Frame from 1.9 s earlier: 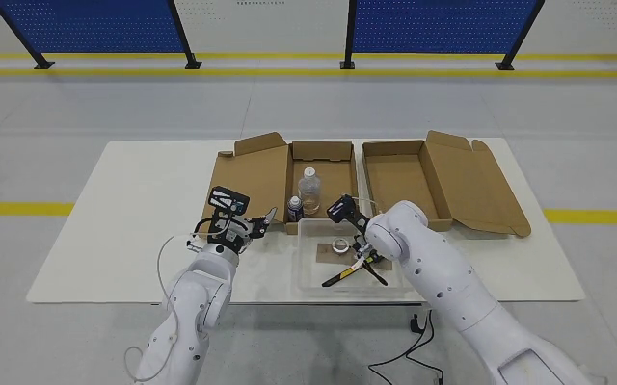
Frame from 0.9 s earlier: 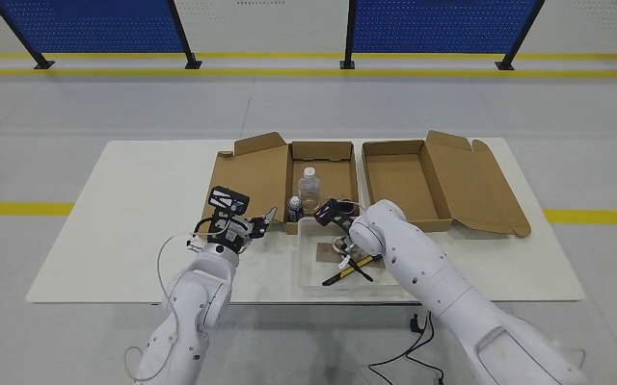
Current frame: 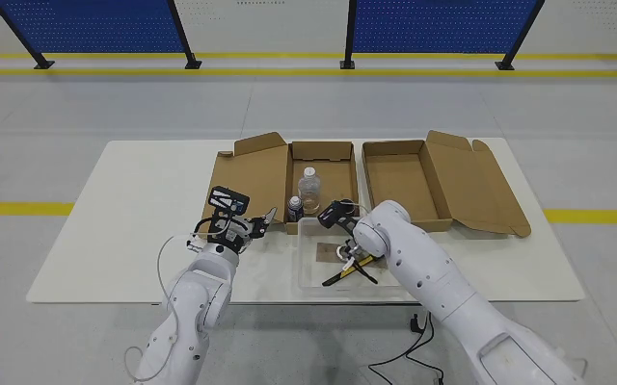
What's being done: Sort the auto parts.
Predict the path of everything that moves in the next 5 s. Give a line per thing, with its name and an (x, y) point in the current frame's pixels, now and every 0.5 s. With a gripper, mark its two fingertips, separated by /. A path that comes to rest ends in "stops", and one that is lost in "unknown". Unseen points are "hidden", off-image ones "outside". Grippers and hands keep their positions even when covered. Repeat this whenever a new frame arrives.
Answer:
white tape roll: (345, 252) (345, 252) (345, 252) (343, 249) (336, 243) (331, 239) (332, 236) (342, 232) (382, 218) (423, 205) (428, 206)
robot's right gripper: (346, 250)/(361, 237) (347, 250)/(356, 241) (347, 252)/(354, 245) (347, 243)/(348, 242) (336, 241)/(337, 240) (329, 238)/(330, 237) (330, 236)/(331, 236) (334, 231)/(335, 231) (394, 196)/(396, 196) (440, 199)/(442, 199) (428, 207)/(436, 205)

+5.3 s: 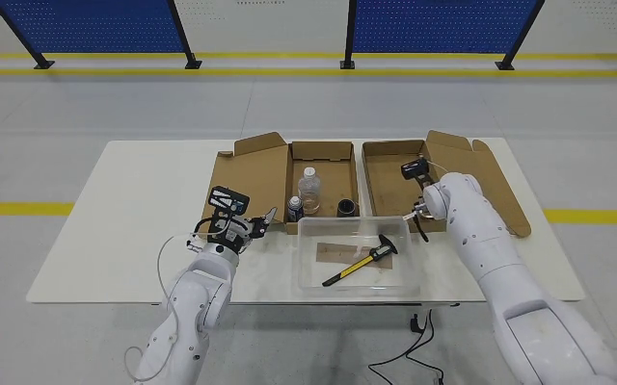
black and yellow caliper: (362, 263) (362, 263) (362, 263) (362, 263) (362, 263) (361, 262) (359, 261) (357, 259) (348, 261) stops
robot's right gripper: (421, 203)/(432, 200) (403, 182)/(417, 168) (377, 225)/(386, 183) (376, 244)/(377, 217) (382, 262)/(381, 236) (380, 263)/(379, 238) (377, 261)/(375, 238) (375, 260)/(373, 243) (367, 261)/(366, 248) (365, 267)/(363, 248) (367, 267)/(364, 245)

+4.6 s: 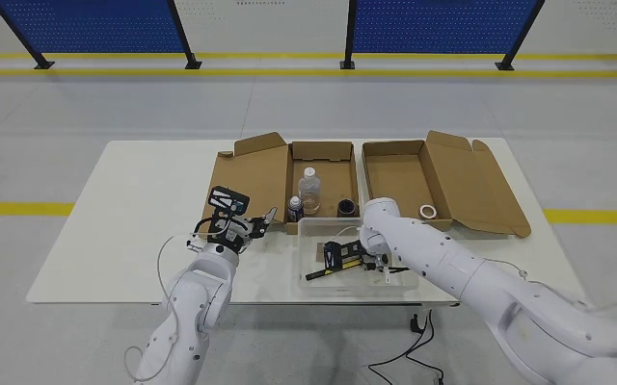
black and yellow caliper: (347, 265) (348, 264) (349, 263) (350, 263) (348, 263) (342, 260) (334, 252) (339, 230) (348, 206) (357, 181) (361, 175)
clear plastic bin: (358, 256) (358, 256) (358, 256) (358, 256) (357, 256) (353, 256) (346, 257) stops
robot's right gripper: (366, 267)/(363, 248) (367, 266)/(364, 244) (368, 265)/(364, 240) (376, 264)/(372, 240) (370, 265)/(366, 244) (364, 259)/(361, 246) (356, 253)/(355, 240) (358, 247)/(359, 233) (360, 231)/(364, 218) (357, 205)/(363, 196) (356, 202)/(361, 196)

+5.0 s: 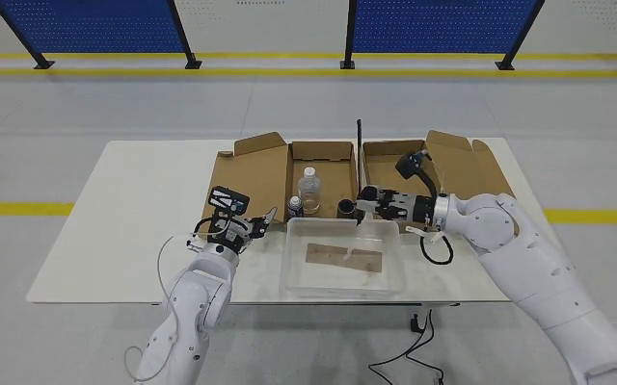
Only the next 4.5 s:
black and yellow caliper: (361, 175) (387, 161) (399, 168) (408, 178) (401, 193) stops
robot's right gripper: (356, 202)/(361, 196) (381, 183)/(391, 181) (405, 185)/(417, 188) (399, 195)/(413, 198) (383, 177)/(427, 186) (388, 160)/(438, 169) (398, 184)/(452, 196) stops

